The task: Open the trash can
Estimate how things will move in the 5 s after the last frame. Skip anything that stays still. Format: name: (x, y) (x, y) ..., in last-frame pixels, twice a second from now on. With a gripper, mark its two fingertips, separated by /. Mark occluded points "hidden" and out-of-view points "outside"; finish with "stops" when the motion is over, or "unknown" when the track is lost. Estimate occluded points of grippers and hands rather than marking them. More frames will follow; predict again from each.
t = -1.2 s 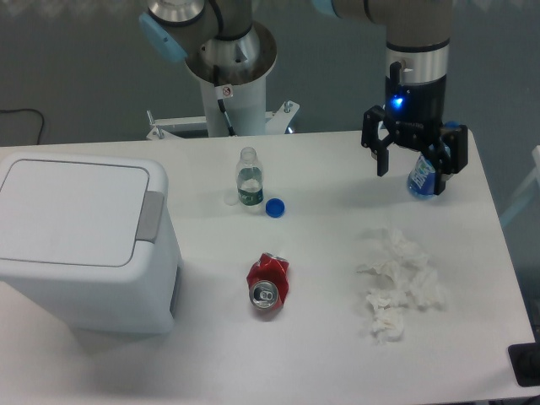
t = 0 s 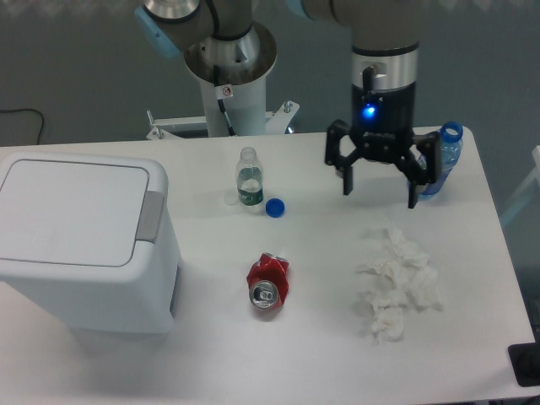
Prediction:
gripper: (410, 206)/(350, 193) (357, 215)/(293, 207) (289, 212)/(223, 208) (241, 220)/(175, 213) (221, 225)/(158, 216) (214, 227)/(152, 217) (214, 228)/(152, 218) (215, 229)/(153, 219) stops

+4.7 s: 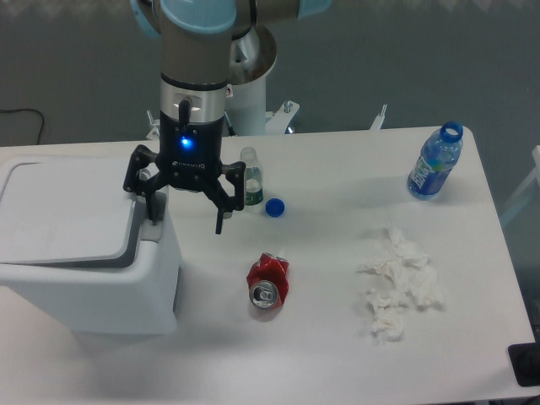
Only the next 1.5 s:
gripper: (217, 230)/(155, 220) (219, 229)/(156, 218) (255, 219)/(189, 209) unknown

